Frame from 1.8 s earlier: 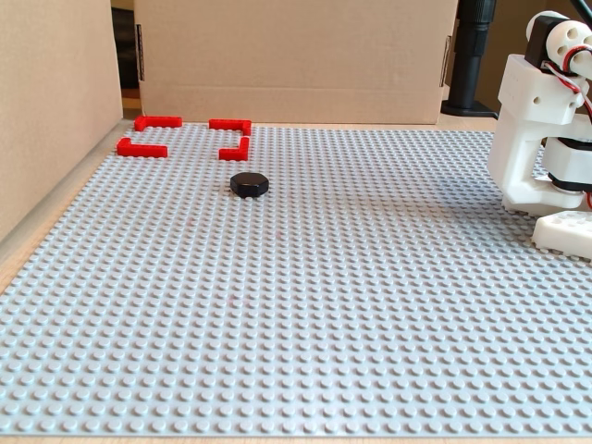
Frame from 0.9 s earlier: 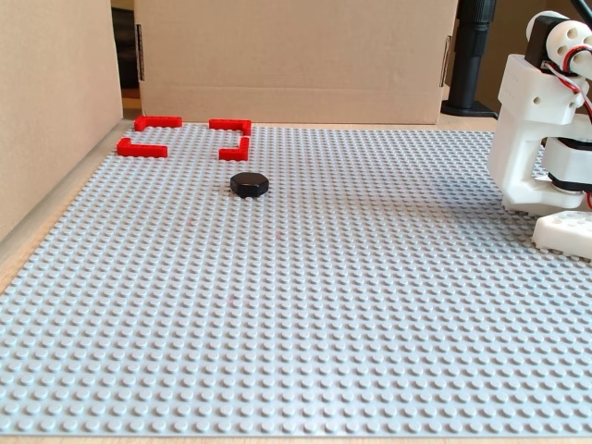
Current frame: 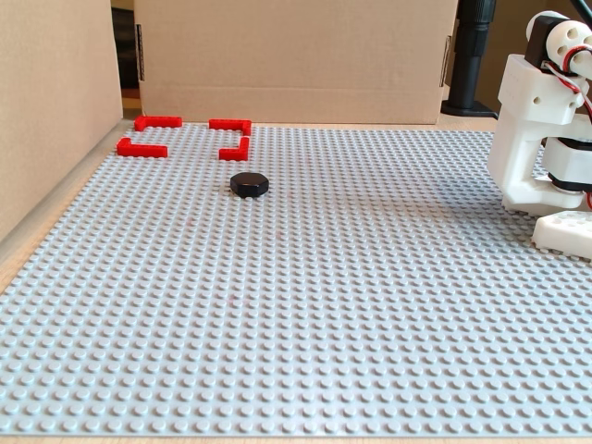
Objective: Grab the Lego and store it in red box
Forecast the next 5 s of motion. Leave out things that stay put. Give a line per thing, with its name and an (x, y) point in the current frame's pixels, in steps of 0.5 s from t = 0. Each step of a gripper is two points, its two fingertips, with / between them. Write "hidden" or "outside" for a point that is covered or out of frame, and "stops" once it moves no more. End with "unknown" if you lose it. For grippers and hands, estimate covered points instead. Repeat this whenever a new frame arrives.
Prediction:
white robot gripper: outside outside outside outside outside outside (341, 15)/(341, 7) (311, 70)/(311, 59) (282, 149)/(280, 128) (263, 189)/(263, 164) (252, 202)/(253, 176)

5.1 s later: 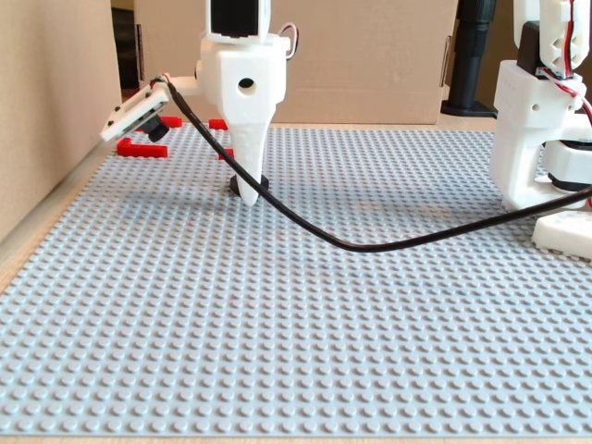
black octagonal Lego piece: (249, 185) (246, 152) (243, 118) (241, 62) (234, 26) (213, 69) (194, 106) (190, 117) (186, 129) stops
white robot gripper: (250, 203)/(251, 178) (241, 166)/(243, 146) (232, 130)/(236, 114) (225, 66)/(237, 57) (215, 23)/(233, 20) (194, 67)/(212, 62) (178, 99)/(196, 92) (182, 84)/(202, 75) (187, 69)/(208, 59) outside outside

